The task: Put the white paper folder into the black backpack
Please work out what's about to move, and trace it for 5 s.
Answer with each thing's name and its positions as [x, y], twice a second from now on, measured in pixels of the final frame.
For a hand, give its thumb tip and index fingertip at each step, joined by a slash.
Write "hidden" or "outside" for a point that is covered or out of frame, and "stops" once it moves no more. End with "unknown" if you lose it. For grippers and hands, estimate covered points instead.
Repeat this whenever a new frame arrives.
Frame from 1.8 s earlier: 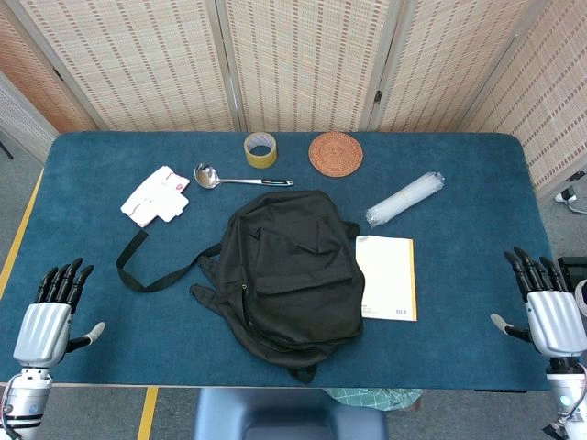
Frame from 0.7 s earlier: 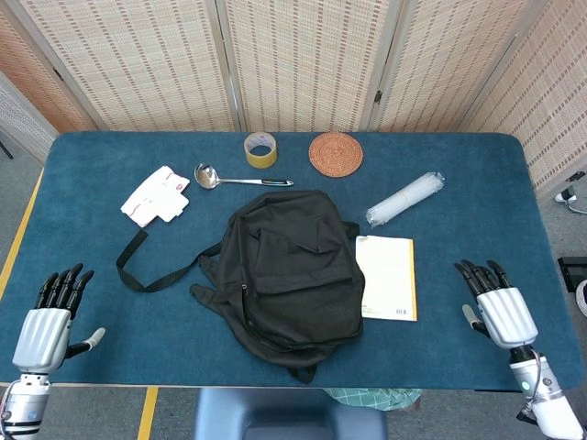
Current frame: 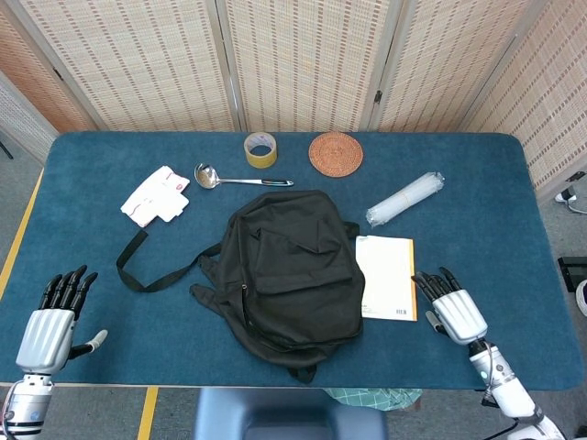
white paper folder: [386, 278] [385, 277] [384, 275] [379, 271] [372, 261] [369, 256] [369, 255] [370, 255] [375, 253] [391, 239] [408, 212]
left robot hand: [106, 332]/[96, 273] [105, 332]/[96, 274] [105, 333]/[96, 274] [105, 333]/[96, 274] [103, 332]/[94, 274] [103, 332]/[94, 274] [104, 333]/[94, 274] [105, 333]/[95, 274] [109, 330]/[102, 272] [134, 320]/[141, 264] [193, 330]/[220, 281]
right robot hand: [427, 313]/[412, 278] [421, 311]/[403, 278] [414, 309]/[395, 278] [407, 305]/[389, 273] [390, 297]/[371, 267] [381, 293]/[363, 262] [383, 292]/[370, 269] [385, 292]/[379, 280] [393, 288]/[388, 278] [417, 279]/[413, 265] [440, 264]/[434, 246]

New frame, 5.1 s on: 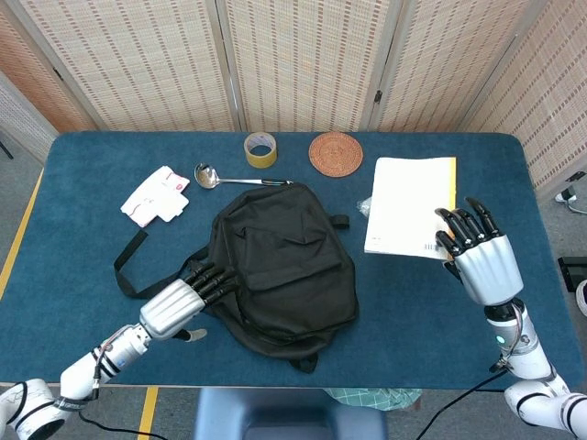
white paper folder: [412, 207] [414, 209] [417, 211] [415, 213] [410, 220] [386, 254] [349, 311] [315, 324] [293, 304] [271, 287] [267, 277]
black backpack: [280, 271] [280, 271] [280, 271] [280, 271] [279, 271] [276, 271] [273, 270] [272, 270] stops
left robot hand: [205, 333]/[237, 286] [263, 348]/[303, 310] [274, 340]/[303, 300] [276, 325]/[291, 295] [272, 308]/[280, 284] [254, 268]/[258, 247] [245, 234]/[241, 214] [246, 229]/[242, 209] [241, 229]/[238, 207] stops
right robot hand: [444, 261]/[437, 242] [446, 262]/[439, 242] [448, 263]/[442, 243] [447, 264]/[440, 244] [445, 273]/[439, 254] [432, 308]/[426, 288] [406, 356]/[395, 337] [361, 355]/[349, 340] [325, 330]/[316, 320] [303, 310]/[294, 300] [293, 291]/[283, 279]

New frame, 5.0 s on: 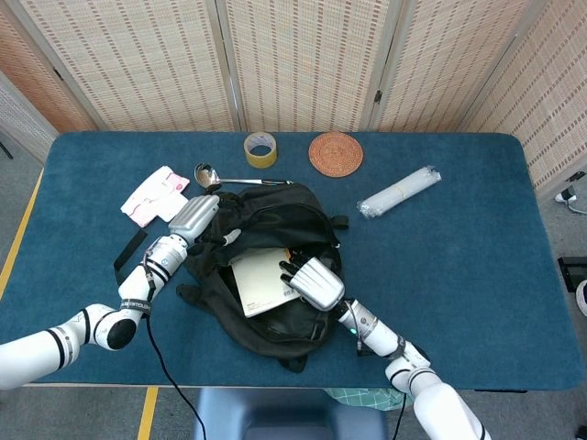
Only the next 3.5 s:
left robot hand: [239, 231]/[237, 208] [237, 231]/[234, 208] [236, 231]/[234, 209] [238, 233]/[237, 211] [240, 243]/[242, 215] [231, 256]/[236, 219] [173, 251]/[176, 210] [107, 273]/[99, 229]
right robot hand: [293, 291]/[283, 279] [300, 289]/[276, 258] [305, 289]/[274, 247] [311, 290]/[283, 248] [335, 294]/[308, 252] [381, 300]/[355, 256] [432, 282]/[418, 240] [475, 285]/[471, 237]

